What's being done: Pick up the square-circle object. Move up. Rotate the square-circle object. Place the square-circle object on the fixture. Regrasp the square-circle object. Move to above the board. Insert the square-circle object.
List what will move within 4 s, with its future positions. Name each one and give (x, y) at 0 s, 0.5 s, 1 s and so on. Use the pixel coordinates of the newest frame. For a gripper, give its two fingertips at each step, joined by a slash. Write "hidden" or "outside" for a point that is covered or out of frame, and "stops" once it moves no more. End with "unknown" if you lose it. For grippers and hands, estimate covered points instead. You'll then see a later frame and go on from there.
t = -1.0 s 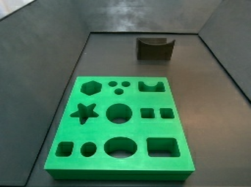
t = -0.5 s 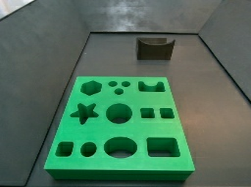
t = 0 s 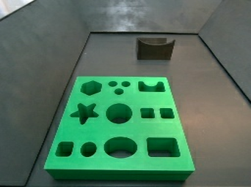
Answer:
red square-circle peg: hidden (109, 16) (92, 57) (75, 98) (78, 122) (67, 128) (62, 131) (65, 129) (70, 132)
gripper: outside (126, 10)/(99, 7) (117, 66)/(90, 65) (97, 99)/(65, 101) (95, 120)/(68, 123) (78, 128)/(50, 131) (77, 131)/(49, 133) (82, 127)/(55, 128) (85, 134)/(60, 135)

